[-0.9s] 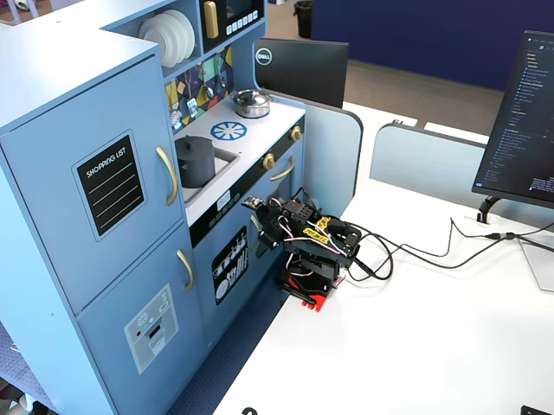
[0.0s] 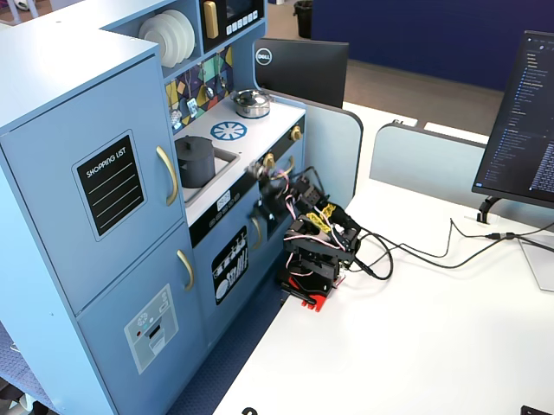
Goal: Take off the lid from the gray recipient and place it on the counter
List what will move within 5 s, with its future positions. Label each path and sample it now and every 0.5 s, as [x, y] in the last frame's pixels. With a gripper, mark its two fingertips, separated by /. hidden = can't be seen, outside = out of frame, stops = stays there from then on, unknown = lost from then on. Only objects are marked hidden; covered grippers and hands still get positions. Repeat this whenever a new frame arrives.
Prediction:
gray round lid: [192, 147] [192, 147] [192, 147] [192, 147] [192, 147] [192, 136] [191, 125] [211, 124] [236, 124] [244, 135] [244, 141]
black robot gripper: [247, 216]/[250, 219] [229, 166]/[224, 171] [213, 144]/[206, 152] [200, 143]/[194, 151] [186, 142]/[182, 150] [188, 129]/[183, 137] [189, 117]/[185, 124] [210, 116]/[206, 121] [235, 118]/[231, 122] [241, 128]/[238, 132] [244, 135]/[238, 139]

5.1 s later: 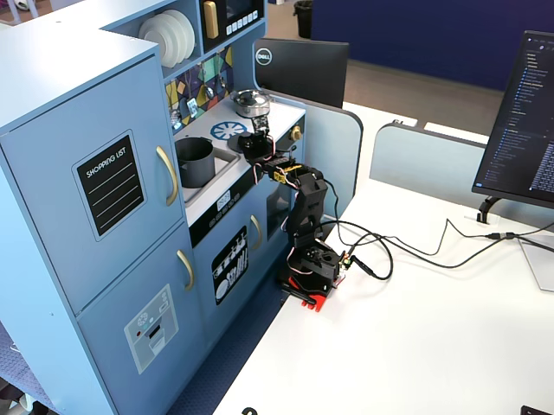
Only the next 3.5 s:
black robot gripper: [245, 137]/[238, 140] [247, 150]/[243, 156] [250, 163]/[247, 171] [252, 176]/[252, 187] [255, 212]/[256, 218] [259, 248]/[260, 250] [258, 254]/[259, 255] [257, 253]/[258, 254]

